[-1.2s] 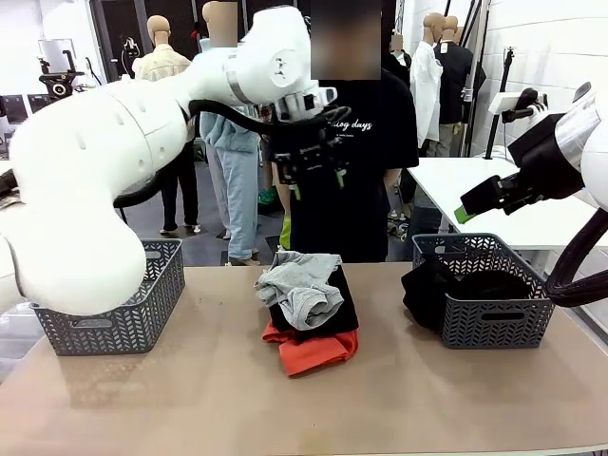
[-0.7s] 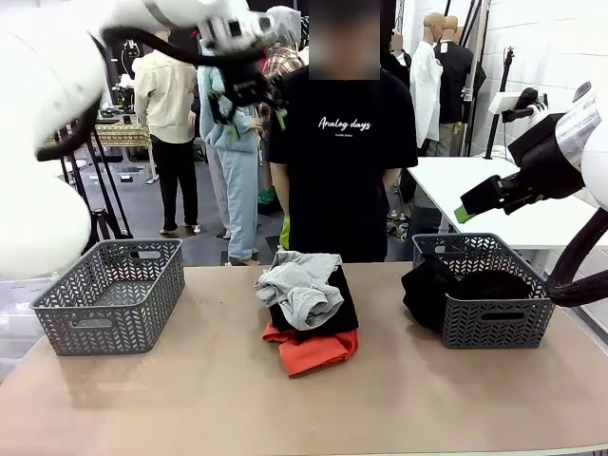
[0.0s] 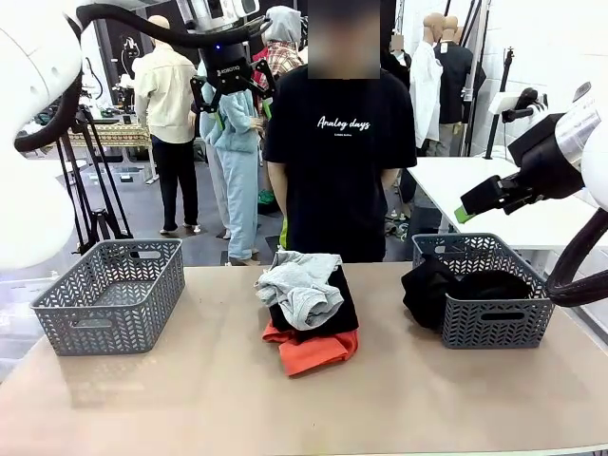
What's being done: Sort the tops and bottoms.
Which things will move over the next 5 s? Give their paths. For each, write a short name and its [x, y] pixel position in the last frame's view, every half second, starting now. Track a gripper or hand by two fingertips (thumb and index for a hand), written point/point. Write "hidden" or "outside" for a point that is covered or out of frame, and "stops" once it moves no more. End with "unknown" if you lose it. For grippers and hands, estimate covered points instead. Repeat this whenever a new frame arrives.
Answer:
robot's left gripper: [268, 119]/[226, 130] [257, 141]/[216, 149] [224, 135]/[185, 148] [190, 194]/[147, 201] [144, 236]/[97, 242] [144, 236]/[97, 242] [144, 236]/[97, 242] [159, 244]/[115, 250] [207, 234]/[175, 241] [190, 248]/[166, 239] [179, 255]/[155, 239]

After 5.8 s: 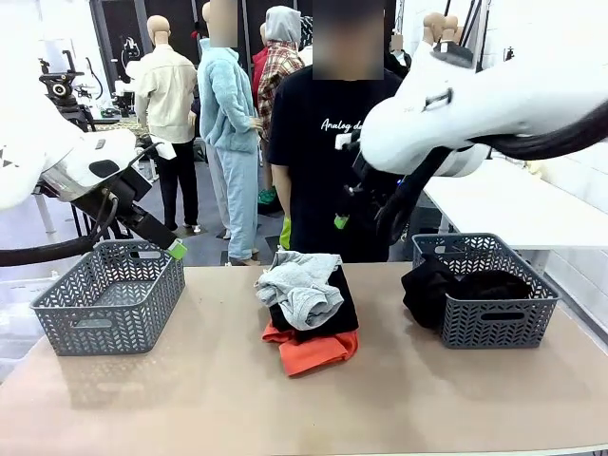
gray shirt: [299, 289] [299, 289] [299, 289] [299, 289] [299, 289] [300, 291] [300, 292] [301, 293] [301, 291] [297, 280] [291, 262]
robot's right gripper: [373, 214]/[341, 222] [365, 241]/[334, 248] [364, 236]/[332, 243] [334, 249]/[300, 257] [324, 264]/[290, 270] [315, 264]/[281, 270] [318, 276]/[286, 282] [310, 280]/[296, 283] [303, 281]/[302, 281] [303, 281]/[302, 281] [285, 216]/[284, 216]

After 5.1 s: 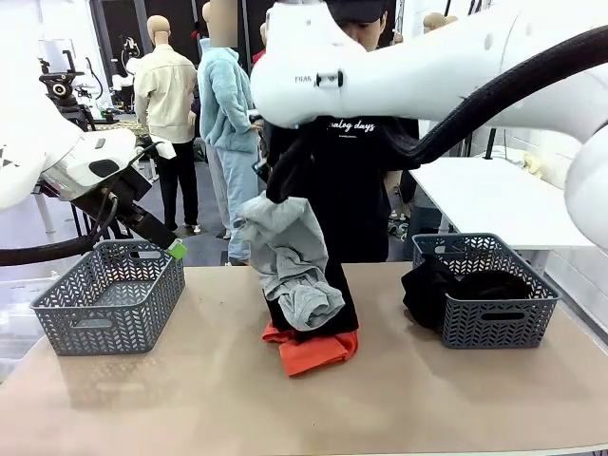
gray shirt: [290, 258] [290, 255] [291, 247] [293, 216] [290, 180] [290, 168] stops
human hand: outside outside outside outside outside outside outside outside [244, 237]/[235, 243] [201, 219]/[190, 228] [166, 203]/[153, 215]
robot's right gripper: [283, 202]/[281, 202] [285, 190]/[283, 190] [286, 183]/[285, 184] [301, 107]/[300, 107] [293, 73]/[291, 74] [289, 55]/[287, 55] stops

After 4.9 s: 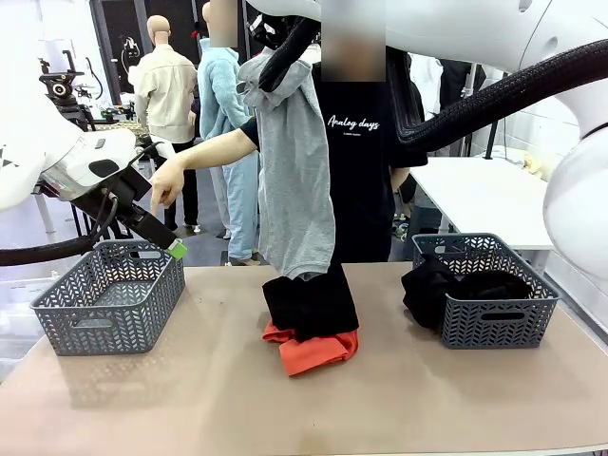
gray shirt: [292, 168] [292, 168] [288, 167] [257, 162] [181, 162] [215, 162] [190, 157] [125, 163] [108, 141] [121, 172] [134, 204]
human hand: [166, 204]/[153, 216] [165, 199]/[152, 212] [167, 196]/[151, 211] [168, 192]/[152, 206] [167, 190]/[152, 204] [165, 187]/[150, 201] [165, 188]/[150, 203] [165, 183]/[150, 199] [166, 182]/[151, 198] [167, 185]/[153, 199] [169, 188]/[154, 201]
robot's left gripper: [181, 254]/[158, 238] [181, 254]/[158, 238] [144, 242]/[121, 223] [87, 235]/[65, 216] stops
robot's right gripper: [290, 56]/[288, 57] [290, 56]/[288, 57] [289, 56]/[288, 57] [241, 52]/[240, 52] [191, 54]/[190, 55] [199, 56]/[198, 57] [178, 50]/[176, 51] [119, 55]/[118, 56] [109, 28]/[108, 29] [131, 46]/[130, 48] [147, 115]/[146, 116]

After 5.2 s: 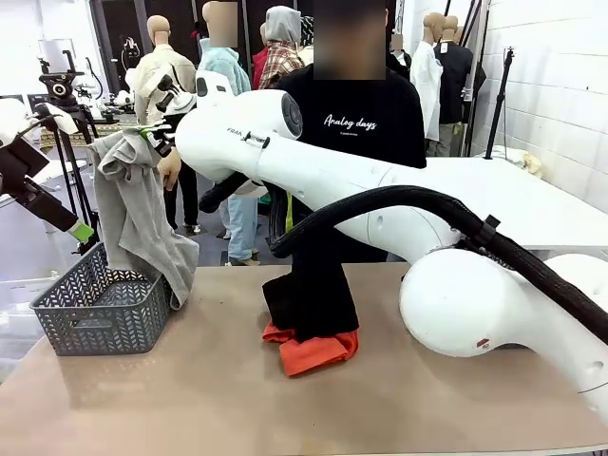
gray shirt: [140, 217] [138, 214] [137, 219] [143, 264] [146, 271] [149, 278] [151, 283] stops
robot's right gripper: [148, 130]/[147, 131] [146, 122]/[146, 123] [142, 140]/[141, 141] [148, 213]/[148, 214] [147, 246]/[147, 247] [147, 243]/[145, 251] [152, 220]/[145, 241] stops

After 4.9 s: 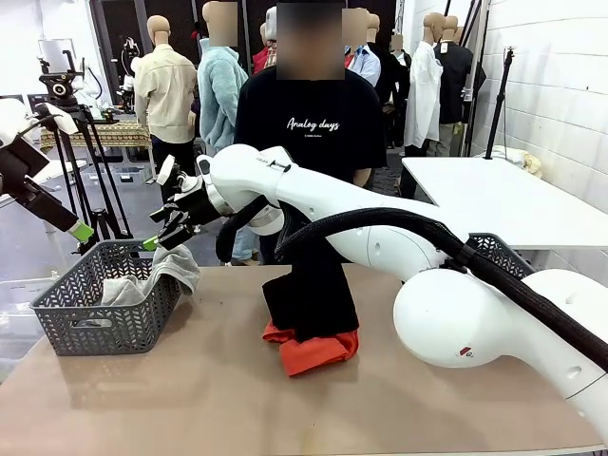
robot's left gripper: [88, 236]/[65, 216] [88, 236]/[65, 216] [88, 236]/[65, 216] [88, 236]/[65, 216] [88, 236]/[65, 216] [88, 236]/[65, 216] [88, 236]/[65, 216] [88, 236]/[65, 216] [88, 236]/[66, 216] [89, 236]/[67, 217] [116, 248]/[95, 229]
robot's right gripper: [155, 219]/[147, 243] [153, 174]/[139, 197] [200, 116]/[172, 136] [244, 151]/[207, 167] [239, 141]/[204, 156] [319, 140]/[281, 155] [451, 132]/[398, 151] [473, 169]/[421, 178] [442, 177]/[395, 183] stops

